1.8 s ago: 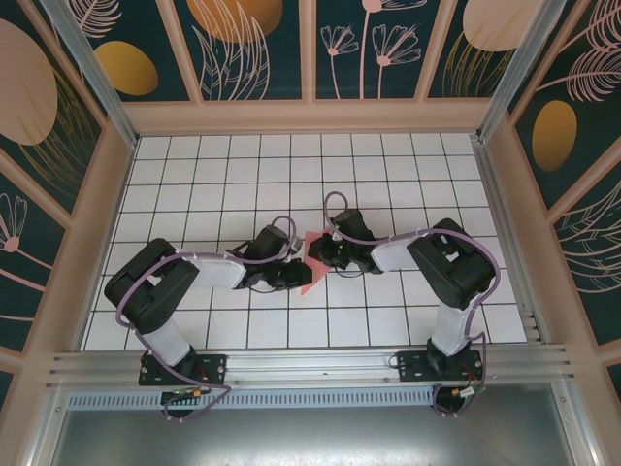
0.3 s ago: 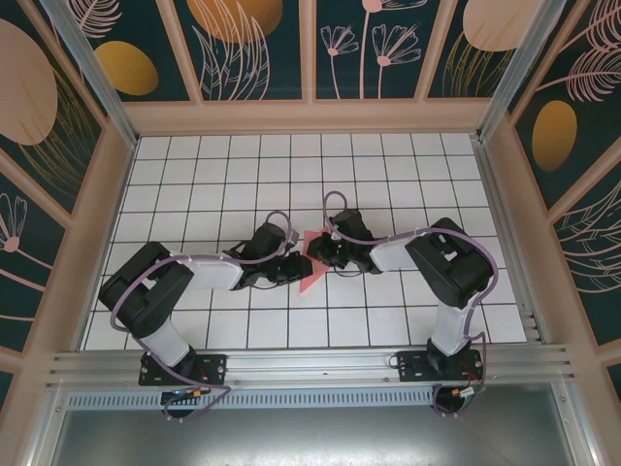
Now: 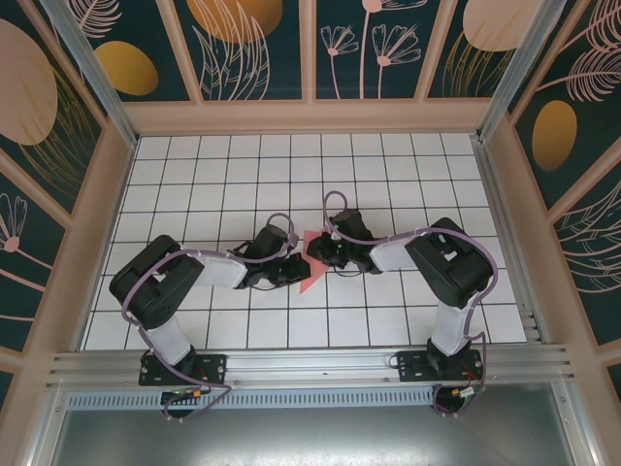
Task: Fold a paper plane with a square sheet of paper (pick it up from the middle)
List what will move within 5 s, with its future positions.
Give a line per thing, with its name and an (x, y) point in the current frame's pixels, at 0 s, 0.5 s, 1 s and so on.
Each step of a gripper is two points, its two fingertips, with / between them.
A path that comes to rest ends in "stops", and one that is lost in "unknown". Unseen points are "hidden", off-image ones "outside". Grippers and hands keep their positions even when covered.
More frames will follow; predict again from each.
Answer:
robot's right gripper: (308, 252)/(311, 254) (311, 249)/(314, 250) (305, 252)/(306, 252) (314, 248)/(315, 248) (321, 236)/(323, 237) (329, 224)/(330, 225) (327, 217)/(329, 218) (308, 253)/(309, 253) (319, 243)/(320, 243) (325, 232)/(326, 232) (334, 217)/(336, 218)

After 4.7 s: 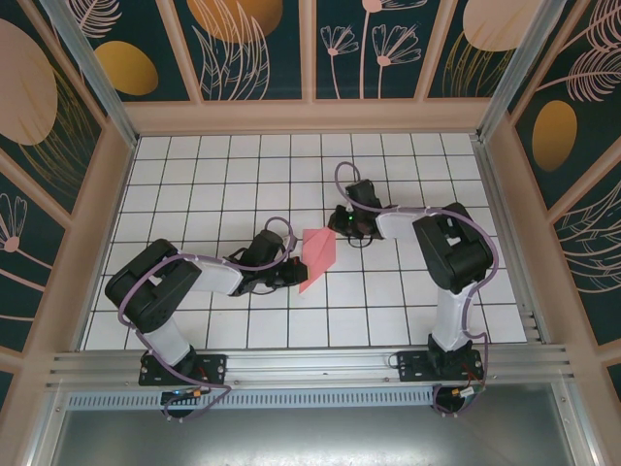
robot's left gripper: (306, 276)/(307, 276) (306, 276)/(307, 276) (306, 276)/(307, 276) (305, 276)/(306, 276) (301, 272)/(304, 271) (310, 262)/(314, 260) (309, 269)/(312, 267) (309, 270)/(310, 269) (307, 271)/(308, 271) (299, 284)/(301, 283) (288, 298)/(290, 297)
robot's right gripper: (331, 224)/(333, 225) (326, 217)/(328, 218) (309, 239)/(311, 239) (314, 244)/(315, 244) (314, 244)/(315, 244) (314, 243)/(315, 244) (314, 243)/(316, 244) (307, 243)/(310, 244) (312, 251)/(313, 251) stops

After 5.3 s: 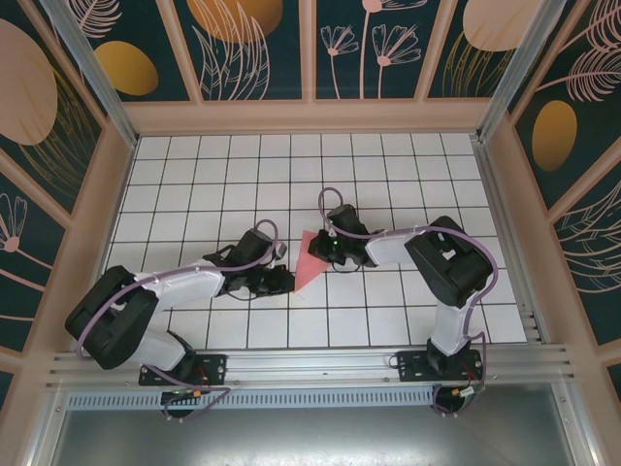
robot's left gripper: (292, 288)/(295, 288) (296, 288)/(299, 287) (292, 284)/(294, 283) (308, 263)/(310, 262) (308, 267)/(311, 266) (294, 286)/(295, 286) (281, 267)/(284, 266) (280, 260)/(286, 259) (292, 252)/(303, 250) (294, 257)/(304, 256) (295, 260)/(304, 259)
robot's right gripper: (311, 250)/(312, 251) (311, 250)/(312, 251) (311, 250)/(312, 251) (311, 250)/(312, 251) (311, 250)/(312, 250) (310, 250)/(312, 250) (307, 251)/(310, 251) (308, 246)/(315, 246) (339, 255)/(349, 260) (328, 255)/(338, 261) (326, 254)/(335, 260)

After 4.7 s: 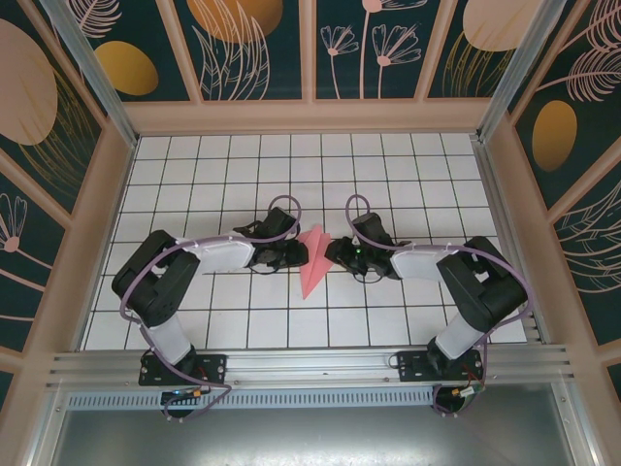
robot's left gripper: (295, 260)/(304, 258) (295, 260)/(304, 259) (295, 260)/(302, 259) (295, 260)/(301, 260) (295, 260)/(301, 260) (291, 262)/(298, 261) (248, 243)/(261, 237) (211, 250)/(223, 239) (221, 256)/(236, 246) (263, 254)/(280, 246) (278, 256)/(294, 247)
robot's right gripper: (327, 254)/(337, 260) (326, 254)/(335, 260) (319, 250)/(327, 256) (311, 248)/(320, 254) (308, 247)/(314, 251) (305, 245)/(306, 245) (332, 211)/(334, 211) (308, 245)/(313, 243) (295, 230)/(309, 230) (310, 235)/(312, 236) (320, 246)/(321, 247)

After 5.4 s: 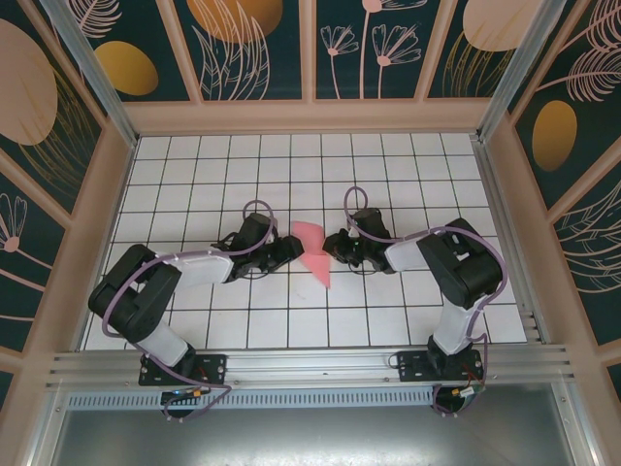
robot's left gripper: (288, 258)/(301, 250) (297, 251)/(309, 243) (302, 243)/(306, 240) (302, 245)/(302, 245) (298, 244)/(299, 244) (297, 246)/(300, 243) (300, 240)/(308, 235) (302, 240)/(303, 240) stops
robot's right gripper: (323, 247)/(325, 249) (323, 247)/(325, 249) (322, 247)/(325, 249) (331, 232)/(335, 234) (314, 249)/(316, 250) (317, 259)/(319, 261) (318, 259)/(320, 260) (319, 255)/(324, 258) (320, 254)/(333, 252) (312, 264)/(325, 255) (314, 271)/(325, 260)

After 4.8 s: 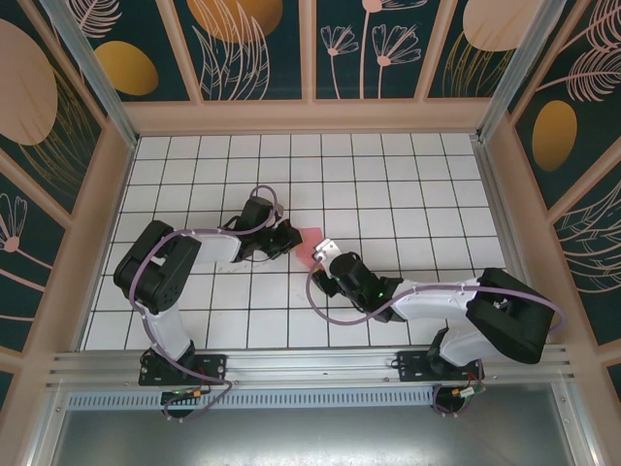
pink folded paper: (313, 252) (313, 252) (313, 252) (313, 252) (311, 252) (303, 253) (299, 253) stops
robot's left gripper: (302, 241)/(302, 241) (301, 241)/(302, 241) (301, 241)/(302, 241) (301, 242)/(302, 241) (300, 242)/(302, 240) (272, 228)/(289, 215) (278, 245)/(291, 235) (288, 243)/(288, 243) (288, 242)/(289, 242) (284, 244)/(289, 240) (261, 238)/(276, 228)
robot's right gripper: (315, 268)/(326, 258) (310, 279)/(320, 267) (313, 273)/(320, 265) (316, 270)/(321, 264) (317, 267)/(318, 267) (312, 265)/(312, 264) (309, 268)/(310, 268) (309, 271)/(310, 270) (309, 271)/(310, 269) (310, 270)/(310, 270) (312, 263)/(312, 262)

